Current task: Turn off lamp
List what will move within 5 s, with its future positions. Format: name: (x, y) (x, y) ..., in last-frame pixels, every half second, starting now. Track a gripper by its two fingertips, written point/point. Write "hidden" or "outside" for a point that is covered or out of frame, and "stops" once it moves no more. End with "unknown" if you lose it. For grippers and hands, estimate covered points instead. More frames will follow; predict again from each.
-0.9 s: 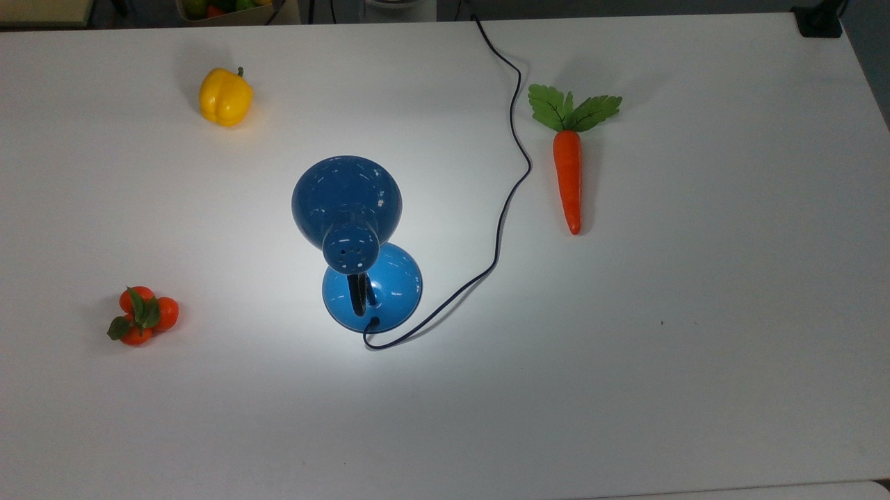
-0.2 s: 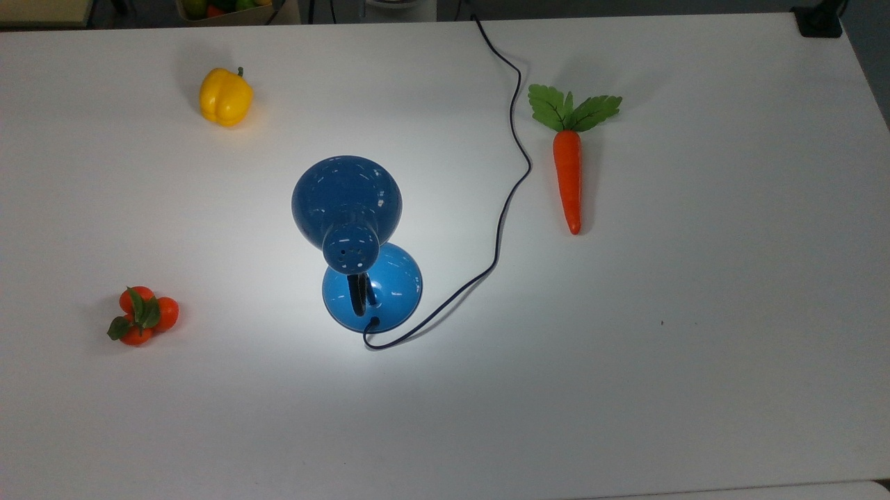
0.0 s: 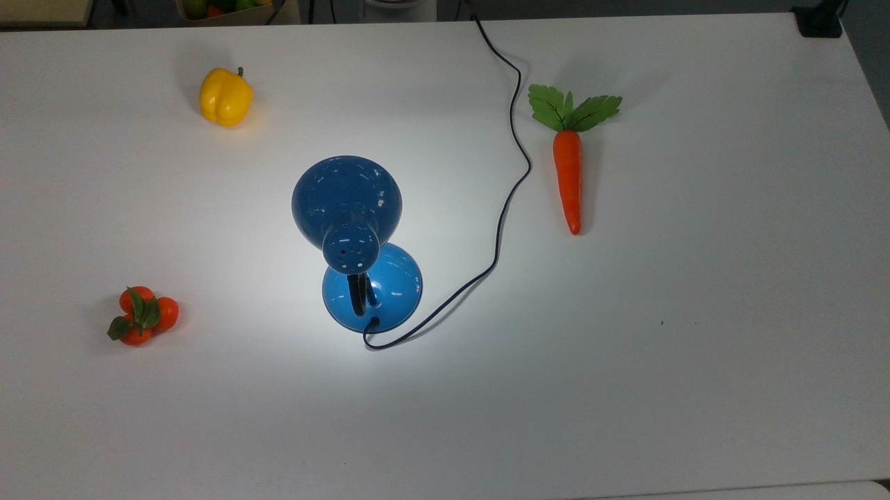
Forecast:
black robot gripper: outside outside (310, 4)/(331, 4) (319, 35)/(327, 35) (328, 93)/(334, 93) (337, 159)/(342, 159) (348, 215)/(353, 215) (356, 238)/(362, 238) (358, 240)/(363, 240) (359, 241)/(365, 241) (360, 234)/(366, 234)

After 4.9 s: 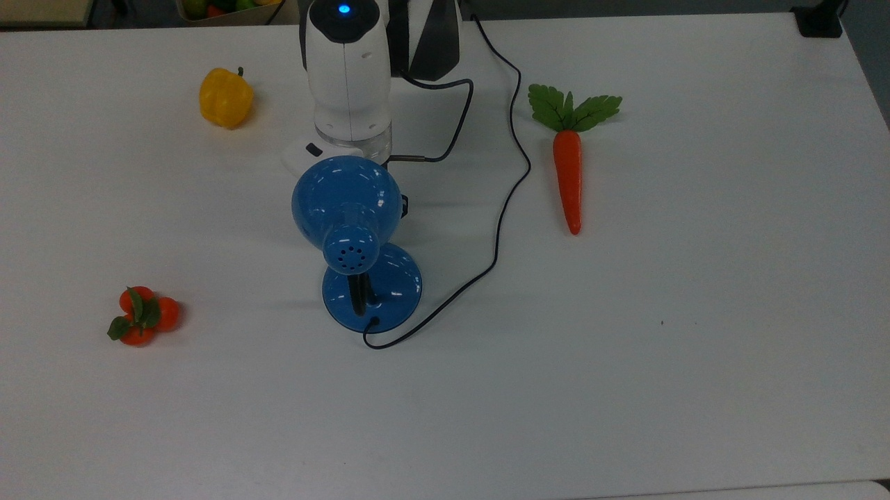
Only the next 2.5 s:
black robot gripper: (360, 239)/(366, 239) (359, 212)/(365, 212) (344, 148)/(351, 148) (330, 86)/(337, 86) (310, 40)/(319, 40) (268, 16)/(328, 22)

